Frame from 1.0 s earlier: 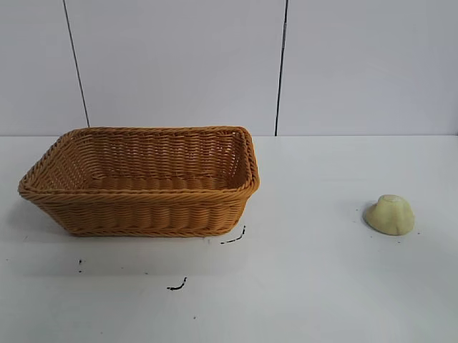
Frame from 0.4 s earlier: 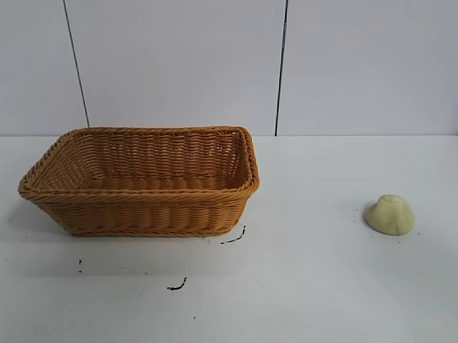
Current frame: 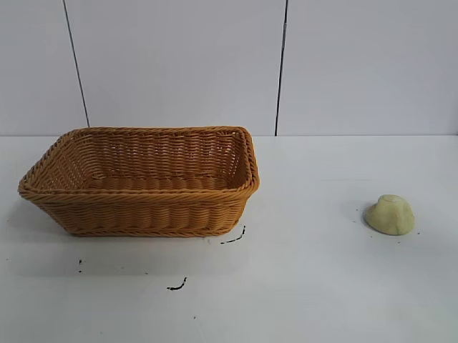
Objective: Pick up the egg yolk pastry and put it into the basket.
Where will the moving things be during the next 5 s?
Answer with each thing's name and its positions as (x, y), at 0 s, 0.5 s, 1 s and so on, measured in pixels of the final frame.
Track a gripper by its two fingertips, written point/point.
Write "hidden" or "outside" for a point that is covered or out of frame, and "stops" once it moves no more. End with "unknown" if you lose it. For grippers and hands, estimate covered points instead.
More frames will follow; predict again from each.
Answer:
pale yellow egg yolk pastry: (390, 215) (390, 215) (390, 215) (390, 215) (390, 215) (390, 215) (390, 214) (390, 211) (395, 190) (403, 131) (380, 74)
black robot gripper: outside outside (437, 94)/(457, 96) (394, 158)/(441, 161) (368, 201)/(425, 205) (368, 212)/(416, 215) (375, 212)/(411, 214) (381, 211)/(408, 206) (388, 191)/(412, 182) (396, 132)/(422, 120) (373, 75)/(400, 63)

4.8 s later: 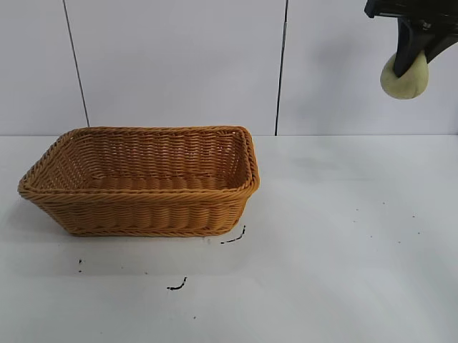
pale yellow egg yolk pastry: (404, 76) (325, 72) (188, 86) (159, 172) (159, 179) stops
black robot gripper: (397, 76)/(424, 64) (319, 73)/(344, 60) (183, 89)/(207, 76) (155, 174)/(174, 161) (136, 174)/(186, 157) (167, 114)/(223, 105) (278, 92)/(333, 89) (337, 91)/(394, 91) (388, 91)/(439, 94) (427, 91)/(457, 95) outside

